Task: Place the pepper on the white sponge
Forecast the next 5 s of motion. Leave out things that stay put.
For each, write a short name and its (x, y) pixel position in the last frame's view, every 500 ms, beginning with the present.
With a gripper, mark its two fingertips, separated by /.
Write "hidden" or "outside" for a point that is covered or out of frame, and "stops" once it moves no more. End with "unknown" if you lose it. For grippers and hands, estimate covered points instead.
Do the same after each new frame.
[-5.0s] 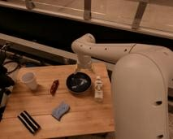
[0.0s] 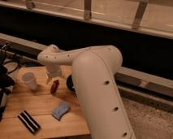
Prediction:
robot's right gripper: (49, 83)/(66, 79) (49, 85)/(66, 81) (49, 87)/(66, 83) (49, 88)/(65, 83) (40, 86)/(56, 78) (41, 86)/(56, 79) (40, 86)/(55, 79) (42, 85)/(59, 80) (41, 87)/(60, 82) (44, 88)/(59, 84) (49, 88)/(54, 86)

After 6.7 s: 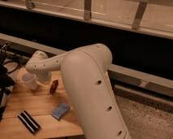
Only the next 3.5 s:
robot's right gripper: (39, 87)/(56, 81) (39, 86)/(56, 80) (43, 88)/(60, 84) (46, 91)/(61, 87) (51, 90)/(56, 89) (53, 90)/(54, 89) stops

